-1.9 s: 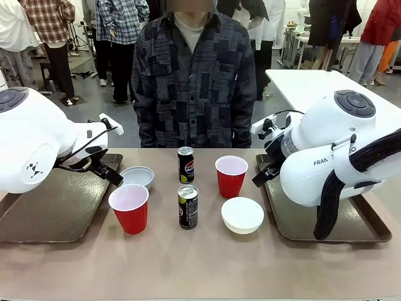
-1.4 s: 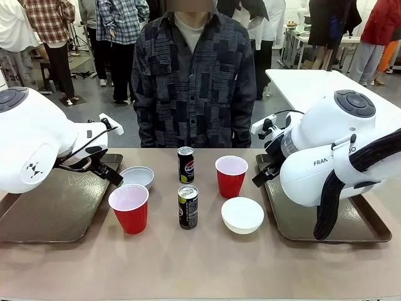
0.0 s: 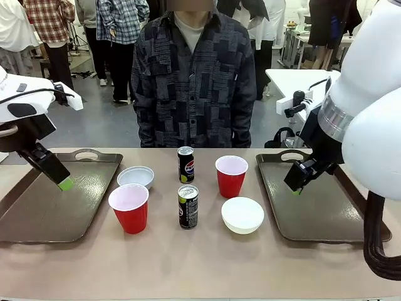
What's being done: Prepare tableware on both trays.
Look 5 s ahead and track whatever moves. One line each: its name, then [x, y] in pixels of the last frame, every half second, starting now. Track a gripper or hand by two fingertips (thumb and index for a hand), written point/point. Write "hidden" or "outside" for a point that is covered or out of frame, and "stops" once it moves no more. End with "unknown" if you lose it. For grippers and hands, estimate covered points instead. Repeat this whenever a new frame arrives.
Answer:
red plastic cup: [231, 177] [231, 177] [231, 177] [231, 177] [231, 177] [231, 177] [231, 177] [231, 177] [227, 166] [207, 110] [188, 61]
hand on the right: outside outside outside outside outside [236, 150]/[239, 156] [233, 139]/[234, 143] [227, 152]/[239, 160] [216, 161]/[242, 170] [195, 119]/[222, 122] [172, 72]/[203, 67]
robot's left gripper: [67, 187]/[44, 168] [72, 185]/[53, 169] outside/[7, 145] outside outside outside outside outside outside outside [9, 132]/outside
robot's right gripper: [327, 173]/[294, 191] [325, 172]/[294, 189] [396, 152]/[379, 141] outside outside outside outside stops

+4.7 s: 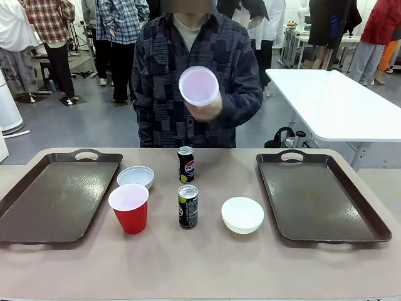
red plastic cup: [199, 87] [190, 61] [235, 90] [296, 135] [321, 158] [322, 161] stops
hand on the right: [186, 102]/[214, 103] [175, 72]/[194, 72] [222, 91]/[241, 98] [281, 131]/[311, 139] [303, 157]/[332, 159] outside outside outside outside outside outside
robot's left gripper: outside [45, 140]/[26, 148] [87, 152]/[63, 148] [101, 153]/[76, 152] [101, 151]/[76, 150] [127, 163]/[103, 158] [130, 176]/[106, 171] [133, 180]/[117, 177] [130, 182]/[121, 181] [128, 182]/[127, 182] [128, 178]/[127, 177]

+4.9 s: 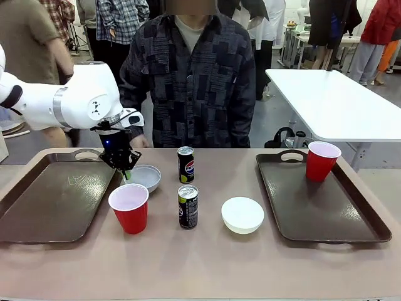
pale blue bowl: [142, 179] [133, 163] [88, 153] [49, 147] [38, 159] [27, 171] [1, 173] [3, 172] [45, 181] [53, 193] [60, 204]
black Pepsi can: [185, 165] [185, 165] [187, 165] [179, 164] [133, 161] [88, 158] [75, 167] stops
hand on the left: [150, 147]/[145, 152] [172, 137]/[169, 149] [186, 150]/[181, 159] [188, 160]/[182, 167] [144, 158]/[131, 164] [100, 157]/[81, 160] [85, 167]/[66, 169] [63, 140]/[59, 139] outside outside outside
robot's left gripper: [129, 179]/[128, 179] [120, 165]/[119, 165] [65, 144]/[63, 144] [36, 145]/[35, 145] [39, 147]/[38, 147] [17, 168]/[16, 168] outside outside [29, 180]/[28, 179] [40, 197]/[39, 197] [52, 203]/[39, 201]

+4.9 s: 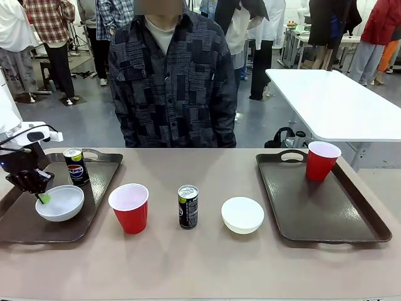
black Pepsi can: [188, 207] [188, 207] [188, 207] [188, 207] [188, 207] [188, 207] [188, 207] [187, 207] [183, 154] [182, 78] [205, 87]
hand on the right: outside outside outside [232, 149]/[236, 155] [226, 144]/[227, 151] [208, 160]/[209, 167] [186, 191]/[194, 204] [178, 204]/[187, 217] [176, 145]/[185, 165] [168, 78]/[190, 74] [191, 89]/[215, 80]
robot's left gripper: [48, 202]/[42, 201] [56, 201]/[34, 199] [47, 194]/[23, 190] [39, 173]/[12, 167] [40, 176]/[12, 170] [47, 155]/[21, 160] outside outside outside outside outside
robot's right gripper: outside outside outside outside outside outside outside [369, 179]/[329, 175] [329, 181]/[291, 179] [328, 178]/[291, 175] [332, 178]/[293, 177]

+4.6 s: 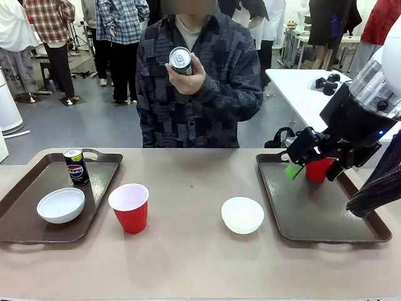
black Pepsi can: [182, 63] [211, 93] [240, 123] [270, 154] [292, 178] stops
hand on the right: [167, 65]/[192, 55] [197, 95]/[221, 87] [228, 126]/[250, 119] [259, 156]/[279, 152] [281, 178]/[300, 174] [272, 164]/[288, 156] [274, 146]/[282, 144] outside outside outside outside
robot's right gripper: [328, 178]/[290, 175] [327, 179]/[289, 180] [298, 176]/[262, 179] [324, 186]/[286, 193] [324, 186]/[286, 193] [324, 186]/[286, 193] [347, 194]/[306, 203] [338, 190]/[298, 198] [288, 176]/[255, 181] [280, 170]/[248, 172] [284, 183]/[251, 183]

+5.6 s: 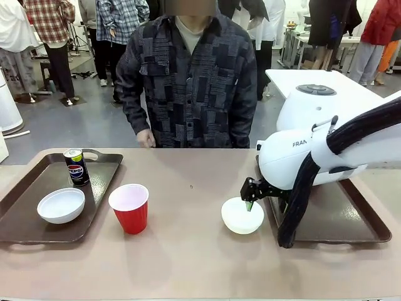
white bowl: [242, 215] [242, 215] [237, 218] [235, 205] [260, 190] [318, 187] [329, 189] [340, 191] [326, 190] [319, 201] [318, 205]
red plastic cup: [130, 208] [130, 208] [130, 208] [131, 204] [143, 165] [177, 76] [147, 105] [117, 135] [100, 153] [97, 157] [97, 157]
hand on the left: [155, 146]/[149, 149] [147, 144]/[142, 152] [152, 192]/[105, 205] [154, 198]/[114, 210] [161, 162]/[132, 175] [193, 92]/[187, 95] [162, 108]/[146, 120] [130, 124]/[105, 144] [116, 150]/[90, 155] [82, 133]/[75, 131] outside
robot's right gripper: [280, 211]/[251, 209] [268, 218]/[248, 217] [257, 218]/[255, 218] [251, 204]/[250, 204] [277, 191]/[276, 191] [338, 189]/[336, 189] [367, 190]/[365, 190] [363, 191]/[361, 191] [345, 188]/[344, 188] [338, 204]/[337, 204] [339, 207]/[332, 206]

